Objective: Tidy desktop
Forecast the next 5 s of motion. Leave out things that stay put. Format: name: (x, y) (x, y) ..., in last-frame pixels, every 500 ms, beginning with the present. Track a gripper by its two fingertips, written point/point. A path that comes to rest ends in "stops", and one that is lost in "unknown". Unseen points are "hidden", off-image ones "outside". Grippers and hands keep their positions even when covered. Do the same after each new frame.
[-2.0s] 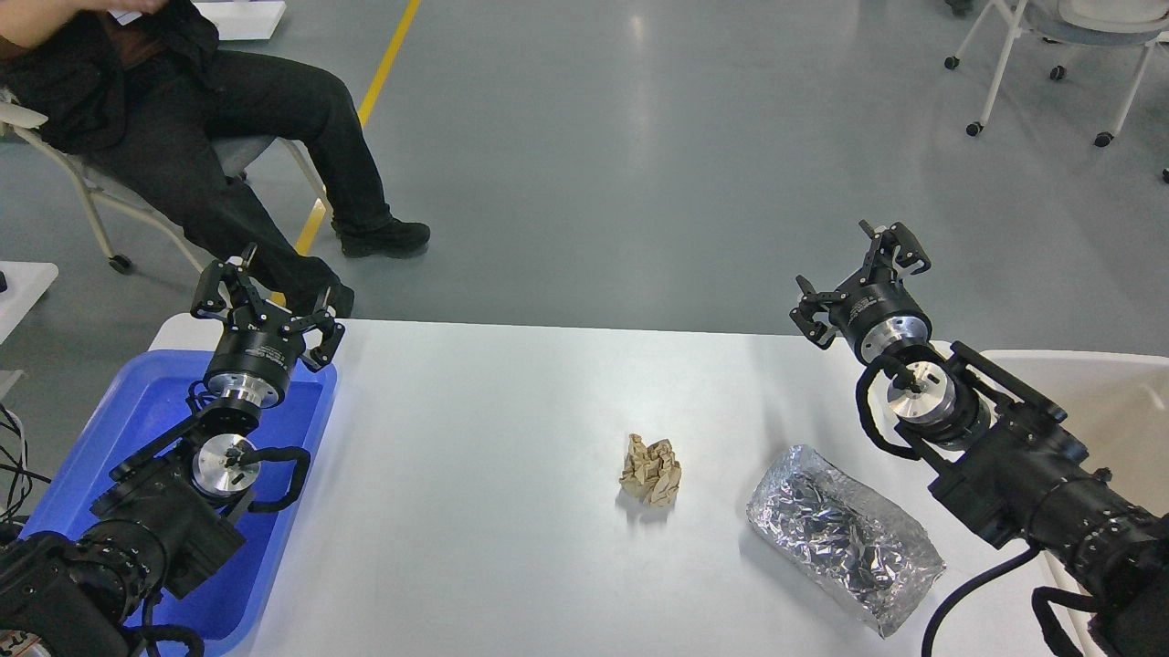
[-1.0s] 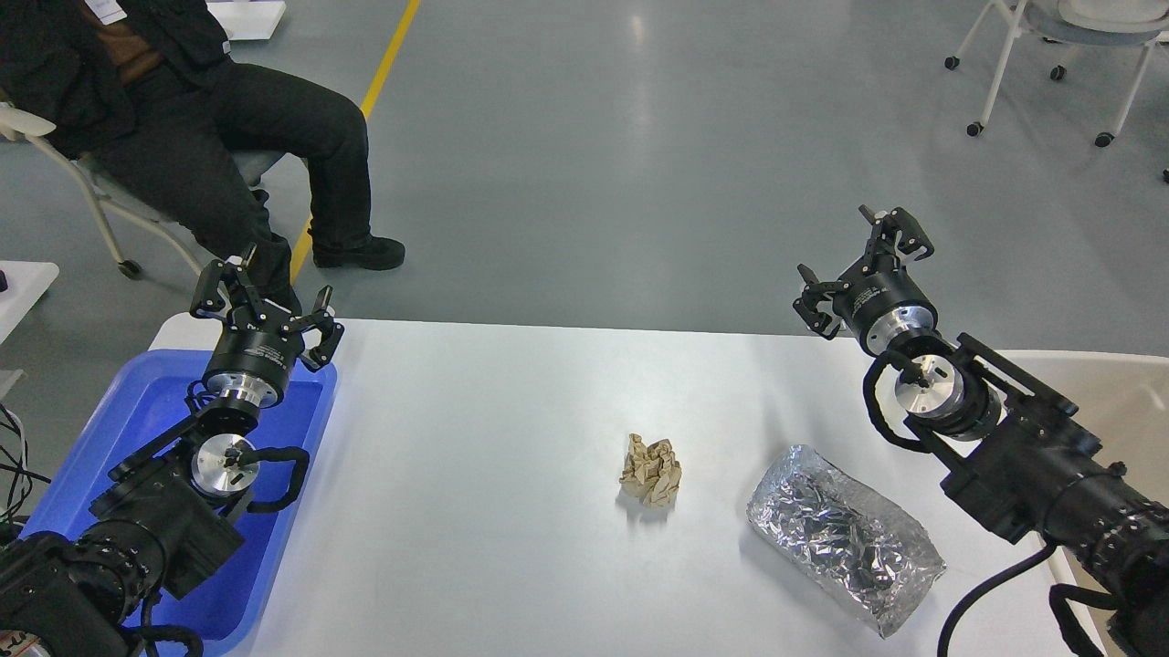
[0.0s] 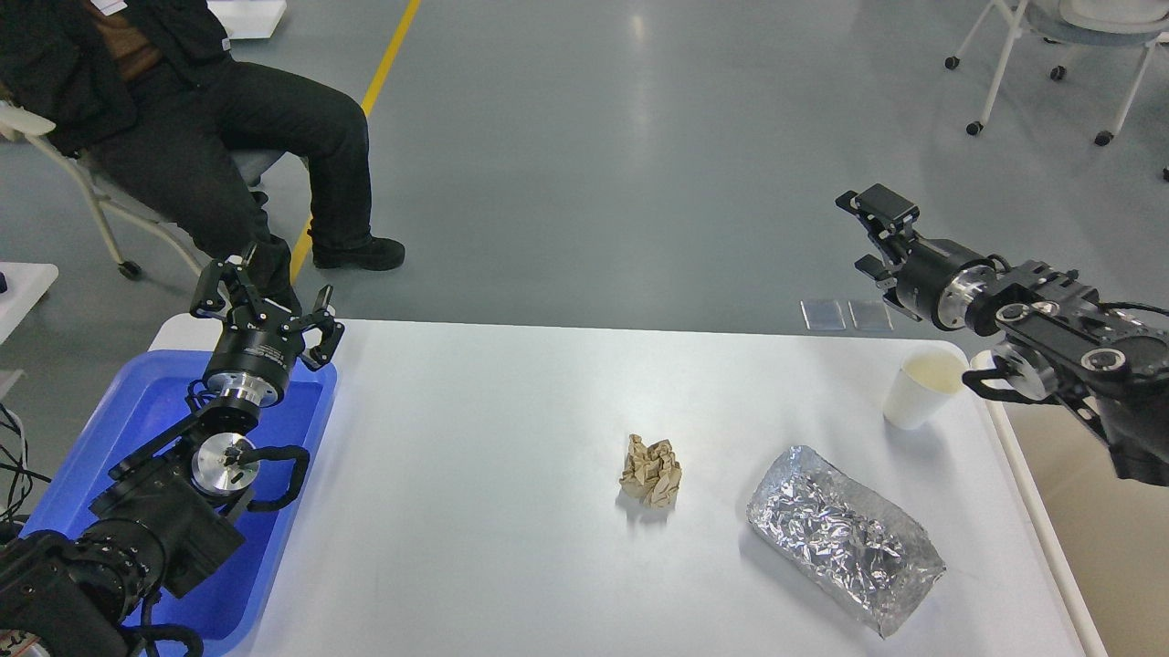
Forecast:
robot's right gripper: (854, 186)/(874, 241) (894, 255)/(945, 279) (911, 296)/(974, 298) (901, 341)/(965, 326) (899, 354)/(961, 333) (894, 351)/(954, 329) (897, 342)/(957, 318) (927, 357)/(988, 330) (930, 372)/(994, 354) (927, 368)/(982, 359) (946, 374)/(947, 374)

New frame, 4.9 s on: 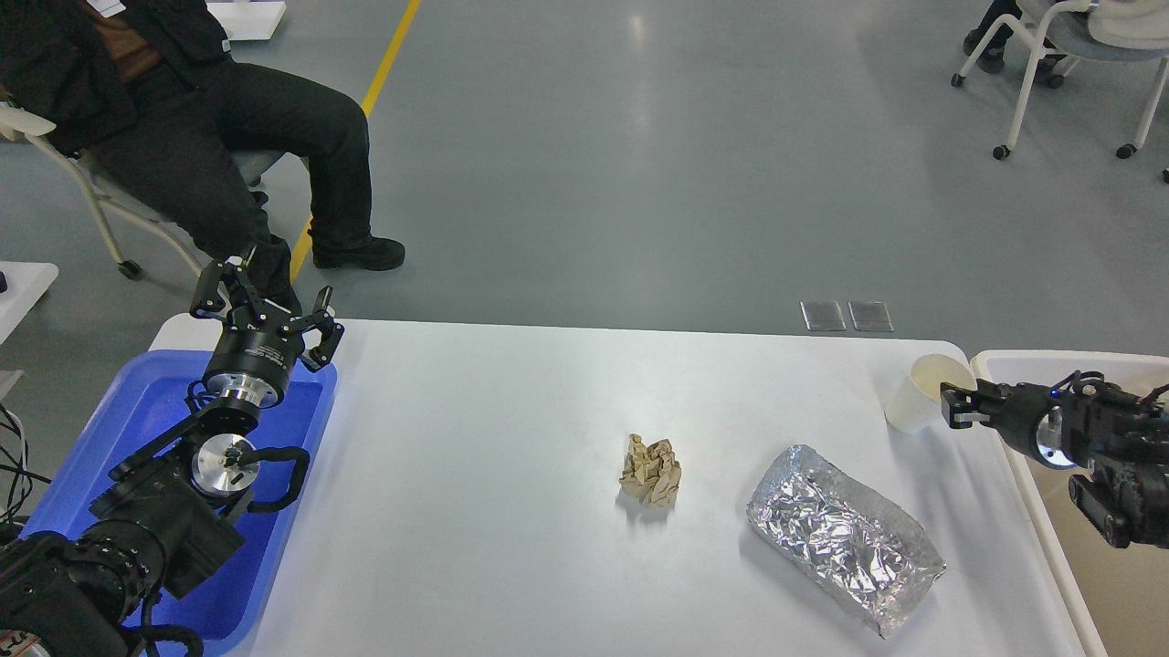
white paper cup: (926, 392) (922, 392) (931, 329) (969, 249) (1061, 189) (1101, 285) (1140, 381) (1151, 446) (1082, 506) hidden hidden
robot's right gripper: (941, 373)/(953, 371) (943, 380)/(943, 380) (936, 338)/(936, 338) (998, 214)/(998, 214) (1109, 141)/(1109, 141) outside outside outside outside outside outside/(1159, 320)

